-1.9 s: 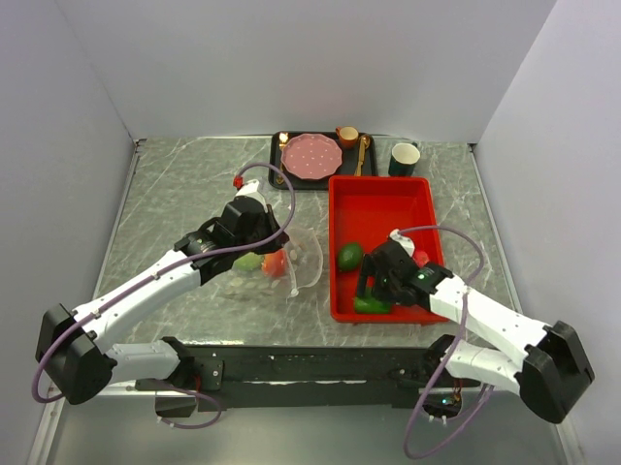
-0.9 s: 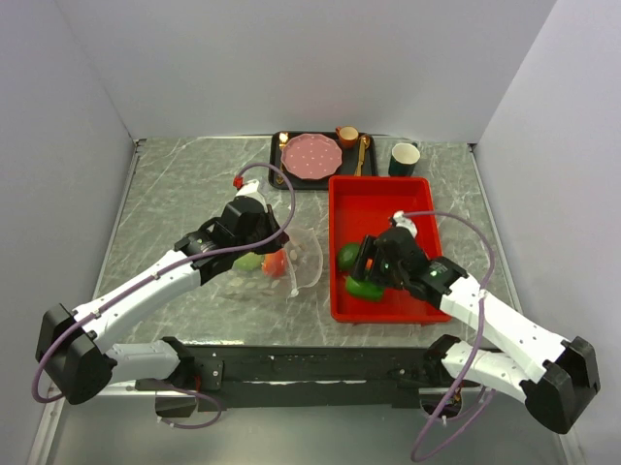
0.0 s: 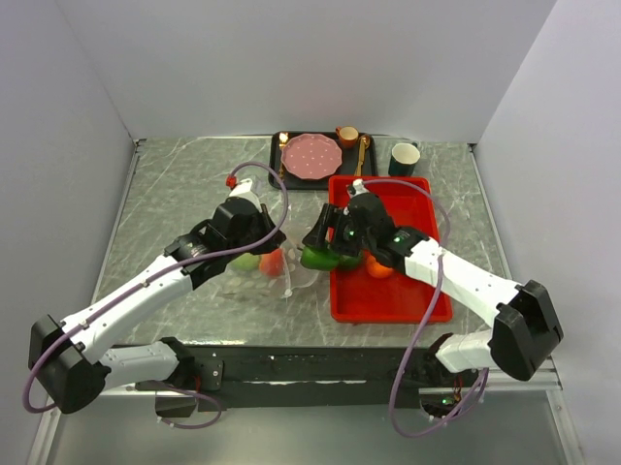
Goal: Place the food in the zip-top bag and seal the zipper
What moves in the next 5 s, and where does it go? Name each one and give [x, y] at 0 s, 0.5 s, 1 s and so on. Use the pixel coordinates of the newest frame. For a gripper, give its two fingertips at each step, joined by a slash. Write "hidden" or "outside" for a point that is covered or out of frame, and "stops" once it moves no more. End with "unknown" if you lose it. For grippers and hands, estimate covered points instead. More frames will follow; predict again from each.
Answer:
green bell pepper: [319, 258] [308, 259] [298, 262] [293, 265] [296, 266] [300, 267] [302, 266] [303, 264] [303, 264] [304, 265] [297, 268]
dark green avocado: [349, 257] [349, 257] [349, 257] [349, 257] [349, 257] [349, 258] [349, 257] [349, 254] [351, 245] [325, 244] [303, 249]
robot's left gripper: [284, 236]/[284, 236] [286, 232]/[286, 232] [279, 229]/[279, 229] [266, 221]/[266, 221] [274, 225]/[274, 225] [275, 225]/[275, 225] [276, 226]/[276, 226] [278, 226]/[278, 226] [280, 226]/[280, 226] [283, 226]/[283, 226] [288, 228]/[288, 228]
robot's right gripper: [305, 241]/[327, 247] [281, 241]/[305, 245] [280, 236]/[307, 240] [331, 222]/[361, 231] [340, 246]/[370, 255] [338, 250]/[363, 258] [340, 252]/[362, 259] [339, 251]/[359, 258] [344, 240]/[364, 247] [322, 241]/[340, 244] [294, 254]/[311, 255]

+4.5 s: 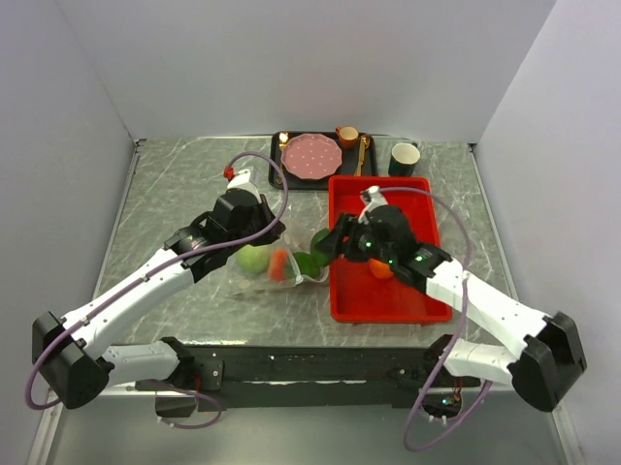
dark green avocado: [323, 244] [301, 249] [285, 249] [262, 260] [247, 266] stops
orange: [382, 265] [382, 265] [382, 265] [383, 265] [383, 265] [383, 265] [383, 265] [379, 263] [371, 259] [366, 246] [336, 241]
pale green round fruit: [253, 258] [247, 258] [252, 252] [258, 248] [261, 246] stops
robot's left gripper: [283, 226]/[283, 226] [288, 228]/[288, 228] [285, 224]/[285, 224] [277, 218]/[277, 218] [270, 216]/[270, 216] [273, 221]/[273, 221] [274, 222]/[274, 222] [275, 222]/[275, 222] [275, 223]/[275, 223] stops
robot's right gripper: [317, 246]/[335, 248] [291, 253]/[308, 254] [278, 251]/[294, 250] [273, 246]/[296, 245] [319, 221]/[348, 225] [365, 247]/[394, 261] [368, 256]/[397, 269] [368, 256]/[392, 267] [363, 253]/[384, 264] [361, 242]/[381, 253] [330, 242]/[350, 247]

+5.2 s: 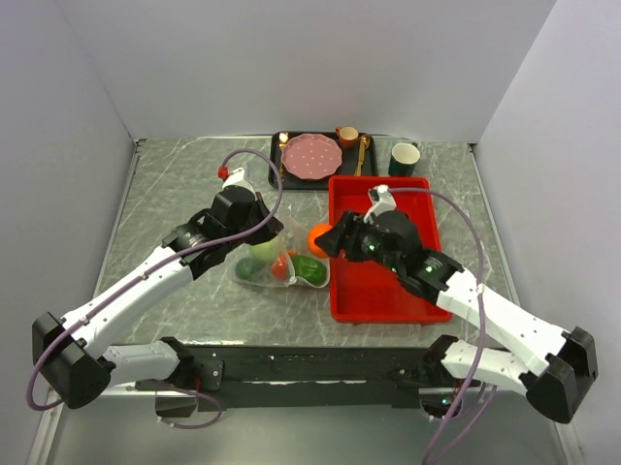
orange: [323, 240] [306, 249] [295, 248] [281, 252] [265, 265] [261, 267] stops
red apple: hidden hidden hidden hidden [411, 266] [411, 265] [411, 264] [411, 263] [411, 261] [409, 259] [395, 257]
robot's right gripper: [317, 239]/[337, 242] [298, 253]/[319, 253] [284, 247]/[305, 245] [288, 239]/[316, 238] [356, 226]/[386, 239] [398, 252]/[426, 270] [392, 247]/[420, 264] [393, 249]/[422, 265] [401, 250]/[429, 265] [395, 249]/[420, 262] [381, 251]/[405, 261]

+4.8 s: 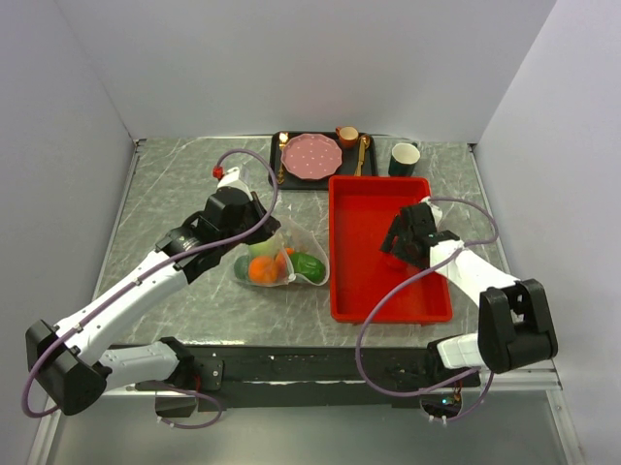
red apple: [399, 258] [388, 257] [383, 257] [380, 252] [365, 240] [317, 254] [293, 248] [281, 249] [278, 245] [280, 239] [282, 237]
robot's right gripper: [386, 249]/[410, 260] [377, 247]/[406, 256] [370, 252]/[398, 261] [371, 255]/[394, 263] [357, 241]/[378, 248] [306, 263]/[324, 258] [281, 257]/[300, 251] [280, 255]/[302, 248] [291, 249]/[317, 242] [304, 253]/[323, 250] [308, 240]/[308, 239]

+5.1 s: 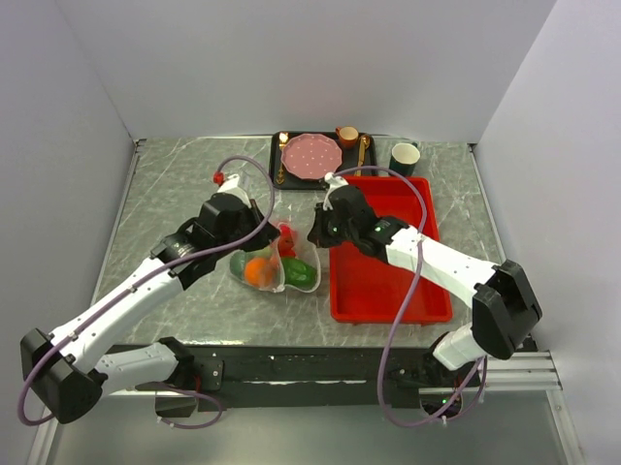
green bell pepper: [299, 272] [292, 286] [291, 287] [292, 283] [293, 279] [296, 274] [298, 273] [297, 274] [296, 275] [295, 276] [289, 271]
red apple: [282, 236] [290, 237] [291, 237] [289, 235] [286, 230] [284, 226] [283, 224] [283, 224] [284, 224] [286, 224] [281, 224]
robot's left gripper: [278, 232]/[278, 232] [297, 263]/[297, 263] [298, 272]/[312, 272] [274, 272]/[291, 267] [276, 303]/[287, 293] [289, 309]/[302, 299] [300, 308]/[311, 299] [292, 299]/[301, 288] [289, 296]/[295, 287] [287, 291]/[289, 287] [276, 285]/[276, 285]
robot's right gripper: [310, 237]/[310, 237] [316, 235]/[316, 235] [319, 232]/[319, 232] [320, 231]/[320, 231] [319, 225]/[319, 225] [316, 217]/[316, 217] [315, 217]/[315, 217] [318, 220]/[318, 220] [318, 220]/[318, 220] [318, 222]/[318, 222] [311, 216]/[311, 216]

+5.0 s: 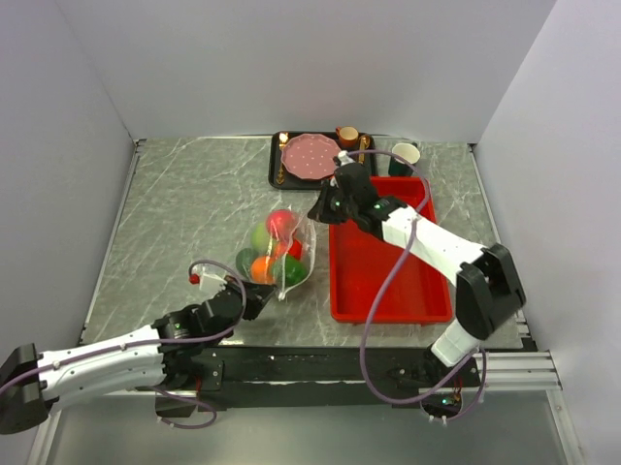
green bell pepper: [288, 270] [278, 269] [283, 268] [289, 264] [290, 261] [291, 261] [292, 260] [294, 259] [298, 259] [298, 260] [297, 264]
dark green avocado: [247, 262] [236, 260] [235, 259] [237, 259] [239, 259] [241, 260] stops
robot's left gripper: [275, 285]/[275, 285] [265, 284]/[265, 284] [268, 279]/[269, 279] [277, 277]/[277, 277] [280, 276]/[280, 276] [283, 277]/[283, 277] [283, 276]/[283, 276] [281, 276]/[281, 276] [281, 276]/[281, 276] [283, 279]/[285, 276] [280, 288]/[283, 283]
robot's right gripper: [310, 215]/[310, 215] [306, 208]/[328, 212] [325, 237]/[337, 240] [298, 284]/[307, 286] [289, 286]/[298, 288] [287, 285]/[294, 287] [290, 285]/[292, 286] [292, 280]/[294, 280] [293, 276]/[294, 277] [292, 278]/[293, 279] [292, 282]/[294, 282]

